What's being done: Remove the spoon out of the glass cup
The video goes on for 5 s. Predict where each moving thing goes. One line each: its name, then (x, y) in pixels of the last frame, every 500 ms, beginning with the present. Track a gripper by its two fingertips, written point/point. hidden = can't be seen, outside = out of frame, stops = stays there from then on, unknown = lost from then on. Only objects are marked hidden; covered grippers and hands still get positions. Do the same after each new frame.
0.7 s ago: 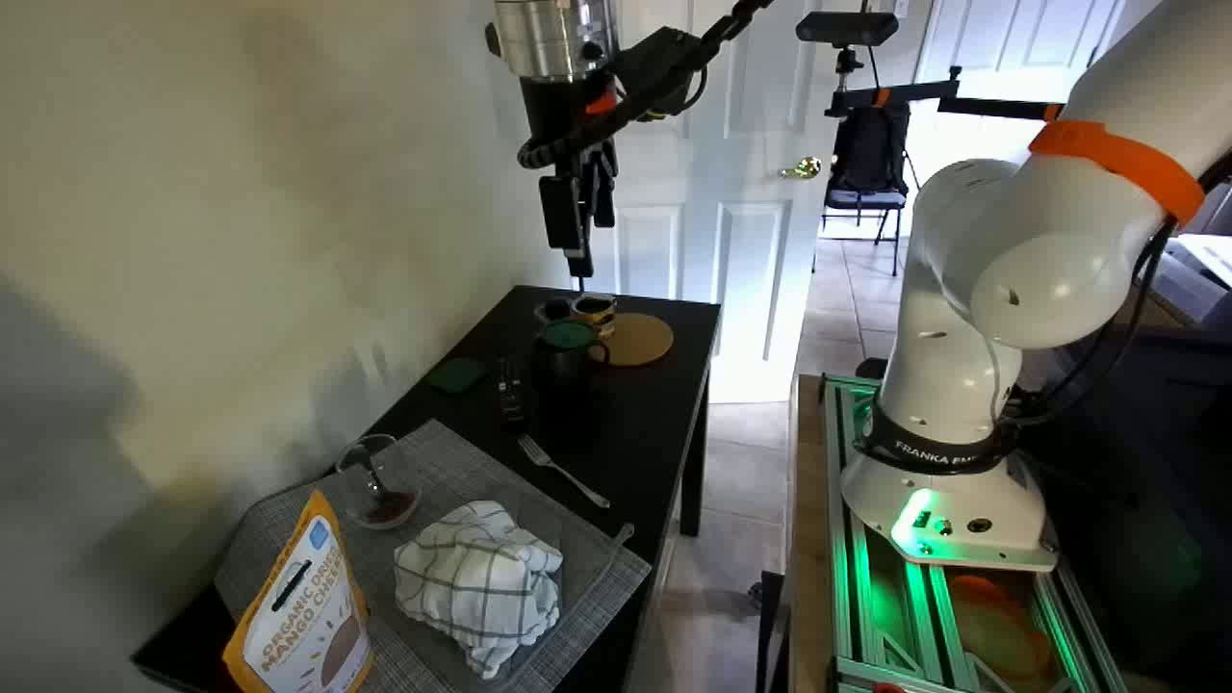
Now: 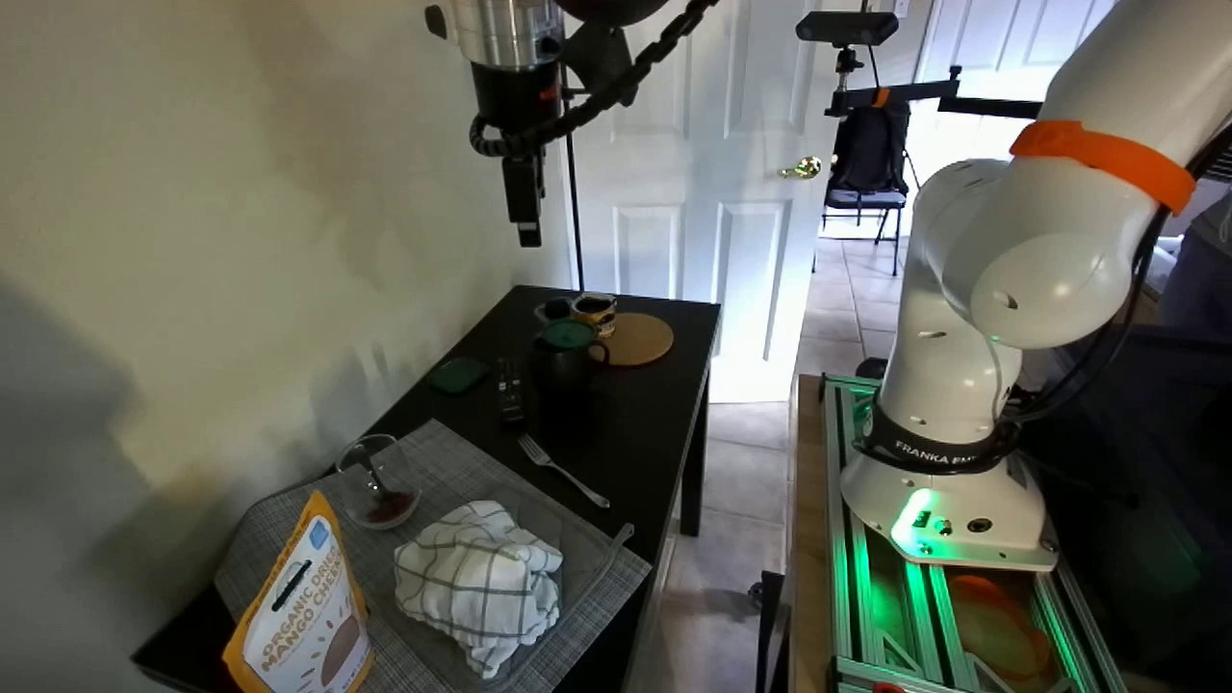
metal spoon: (377, 483) (377, 483) (377, 483) (377, 483) (377, 483) (377, 483) (377, 483) (377, 483) (377, 483) (375, 480) (364, 462)
gripper: (535, 197)/(533, 242) (466, 268)/(481, 306) (458, 270)/(475, 307) (455, 287)/(466, 338) (441, 331)/(446, 386) (417, 377)/(428, 436) (391, 398)/(406, 453) (364, 428)/(379, 474) (352, 438)/(365, 475) (357, 455)/(358, 460) (349, 437)/(350, 442)

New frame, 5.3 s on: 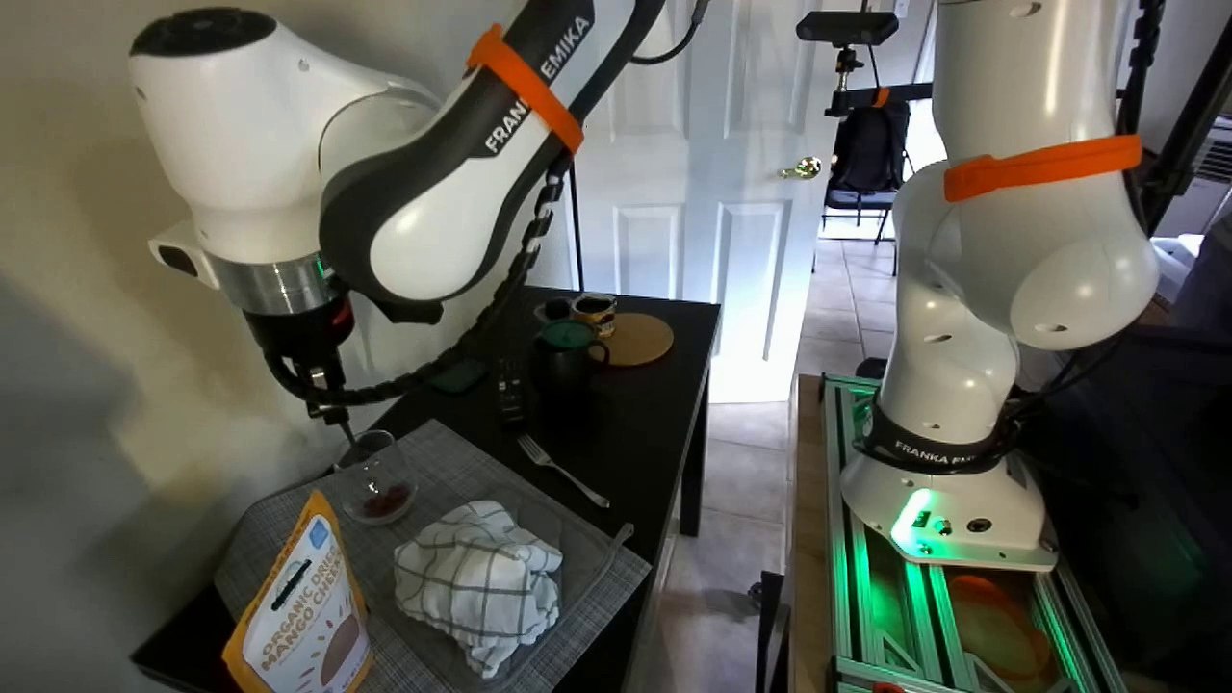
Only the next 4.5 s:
metal spoon: (356, 450) (361, 410) (437, 346) (494, 368) (500, 404) (470, 429) (476, 451) (483, 474) (483, 483) (480, 484)
gripper: (335, 411)/(336, 416) (345, 376)/(346, 380) (428, 313)/(430, 318) (483, 334)/(486, 339) (492, 379)/(494, 384) (461, 405)/(463, 410) (475, 401)/(477, 406) (482, 434)/(484, 439) (482, 442)/(488, 455) (452, 438)/(469, 488)

